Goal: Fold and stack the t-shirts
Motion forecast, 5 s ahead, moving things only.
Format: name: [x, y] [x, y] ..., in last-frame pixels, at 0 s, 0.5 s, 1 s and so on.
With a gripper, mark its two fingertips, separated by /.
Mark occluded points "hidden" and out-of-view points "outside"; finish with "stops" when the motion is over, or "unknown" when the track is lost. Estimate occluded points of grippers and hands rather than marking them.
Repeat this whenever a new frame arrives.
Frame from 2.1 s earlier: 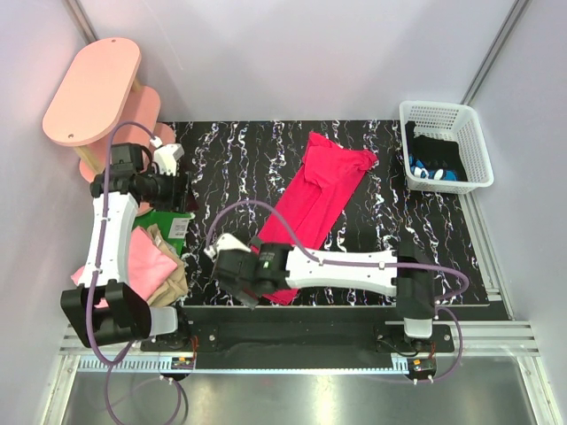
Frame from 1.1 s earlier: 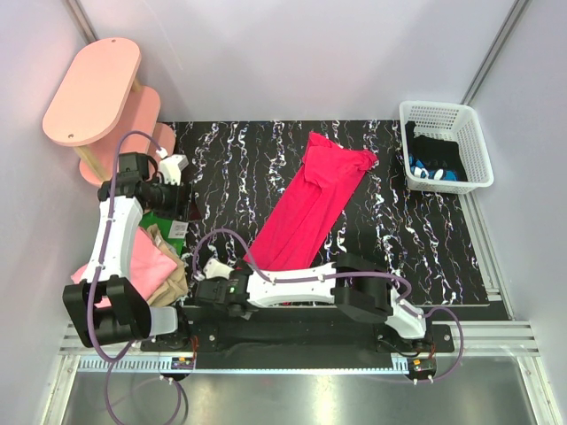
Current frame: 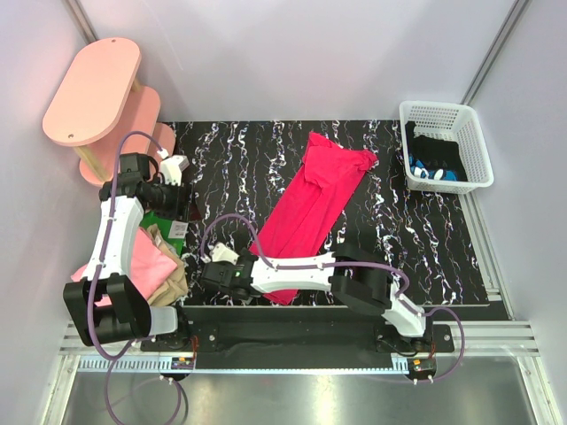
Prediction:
red t-shirt: [306, 215] [306, 215] [305, 217] [303, 221] [301, 233] [307, 220] [309, 213] [310, 209] stops
robot's left gripper: [182, 215]/[200, 218] [182, 215]/[200, 218] [182, 215]/[200, 218] [182, 215]/[200, 218] [182, 215]/[200, 218] [182, 215]/[200, 218] [182, 215]/[200, 218] [182, 216]/[200, 220] [183, 222]/[201, 226] [191, 223]/[208, 229] [193, 224]/[210, 230]
robot's right gripper: [251, 289]/[266, 271] [252, 286]/[265, 273] [254, 284]/[255, 283] [258, 291]/[258, 291] [254, 297]/[254, 297] [282, 245]/[282, 245] [292, 223]/[292, 223] [298, 213]/[301, 212] [315, 183]/[339, 177] [294, 226]/[317, 214] [292, 228]/[314, 218]

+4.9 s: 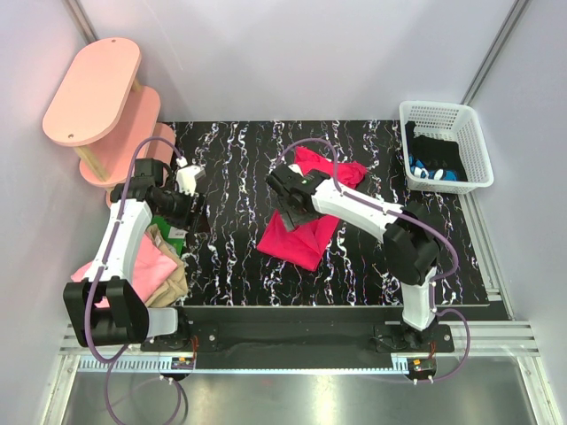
red t-shirt: [310, 209] [310, 209] [313, 209] [316, 209] [318, 209] [318, 209] [318, 209] [318, 209] [314, 215] [291, 248] [290, 244]
robot's right gripper: [294, 227]/[317, 217] [290, 235]/[312, 224] [314, 229]/[335, 220] [328, 226]/[351, 219] [292, 241]/[319, 225] [295, 277]/[311, 255] [302, 271]/[314, 251] [309, 260]/[313, 255] [306, 262]/[306, 262] [259, 291]/[259, 291] [280, 255]/[280, 255]

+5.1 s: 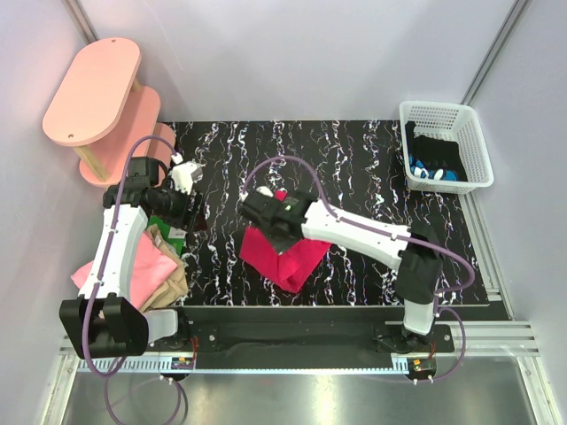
red t-shirt: [291, 243] [293, 238] [296, 235] [297, 234] [297, 234] [297, 236] [298, 238] [299, 239] [300, 240] [301, 244] [302, 248]
robot's left gripper: [189, 221]/[206, 228] [188, 219]/[206, 226] [188, 219]/[206, 226] [208, 227]/[223, 237] [237, 230]/[251, 240] [262, 233]/[274, 244] [273, 252]/[283, 262] [272, 252]/[283, 260] [256, 217]/[269, 226] [272, 192]/[285, 200] [287, 204]/[299, 212]
robot's right gripper: [283, 247]/[283, 247] [298, 224]/[298, 224] [307, 221]/[321, 216] [298, 201]/[325, 202] [282, 219]/[301, 232] [300, 227]/[318, 242] [308, 225]/[326, 241] [318, 198]/[336, 213] [304, 200]/[321, 215] [290, 232]/[308, 246] [289, 239]/[309, 250]

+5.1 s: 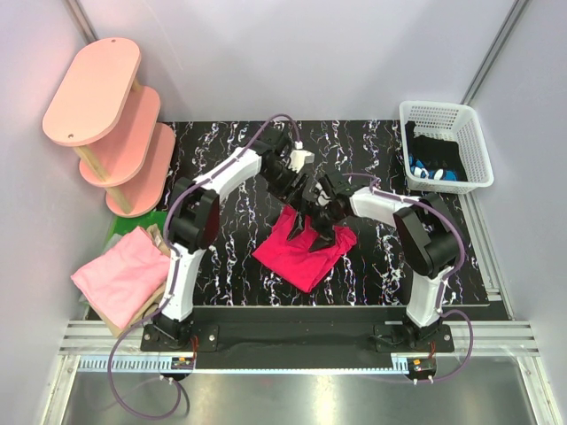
red t-shirt: [302, 248] [302, 251] [315, 240] [317, 231] [317, 230] [317, 230] [309, 231] [290, 233] stops
robot's left gripper: [288, 203]/[300, 211] [288, 208]/[299, 216] [267, 228]/[278, 238] [259, 218]/[271, 227] [285, 193]/[297, 201] [304, 211]/[315, 221] [296, 213]/[307, 220] [270, 229]/[282, 236] [235, 196]/[256, 204] [234, 221]/[254, 225] [238, 225]/[255, 226]
robot's right gripper: [288, 240]/[309, 251] [287, 248]/[308, 256] [303, 231]/[324, 239] [297, 206]/[316, 217] [329, 164]/[346, 182] [344, 173]/[359, 194] [343, 173]/[358, 195] [327, 192]/[342, 213] [291, 208]/[309, 225] stops

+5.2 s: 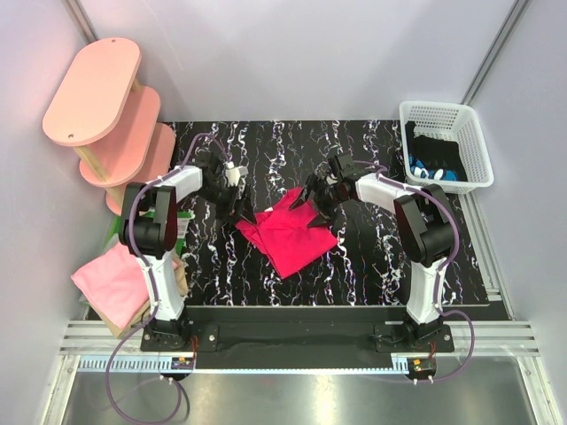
red t-shirt: [288, 233] [290, 233] [291, 233] [292, 233] [292, 233] [292, 232] [272, 233] [242, 234] [217, 227] [196, 224] [175, 224]
robot's left gripper: [241, 226]/[257, 225] [248, 231]/[262, 229] [252, 234]/[266, 232] [260, 237]/[271, 236] [260, 236]/[267, 237] [264, 235]/[264, 235] [244, 225]/[244, 225] [224, 231]/[224, 231] [195, 217]/[196, 217] [181, 208]/[182, 208] [160, 223]/[160, 223]
robot's right gripper: [290, 210]/[307, 226] [290, 211]/[308, 228] [291, 212]/[308, 228] [291, 213]/[308, 230] [291, 214]/[308, 231] [291, 216]/[307, 232] [294, 209]/[310, 226] [301, 211]/[317, 228] [306, 215]/[322, 232] stops

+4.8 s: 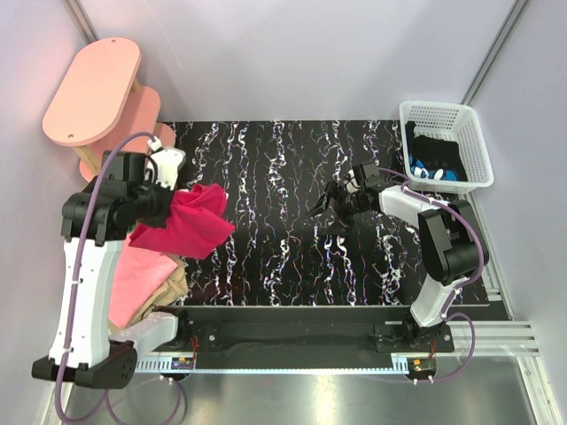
red t-shirt: [184, 222] [163, 226] [139, 233] [147, 235] [160, 255] [142, 262] [108, 255] [135, 241] [161, 238] [169, 240] [177, 242]
robot's left gripper: [167, 214]/[167, 214] [146, 220]/[147, 220] [112, 228]/[113, 228] [121, 227]/[122, 228] [136, 249]/[137, 249] [103, 272]/[104, 271] [84, 268]/[84, 268] [105, 224]/[105, 225] [128, 240]/[129, 240] [134, 246]/[134, 247] [152, 235]/[153, 235]
robot's right gripper: [307, 216]/[324, 232] [308, 217]/[324, 234] [309, 219]/[325, 235] [309, 219]/[325, 235] [309, 220]/[325, 236] [309, 222]/[326, 238] [309, 223]/[326, 239] [309, 225]/[325, 241] [309, 226]/[325, 241] [308, 226]/[325, 242] [305, 229]/[322, 244]

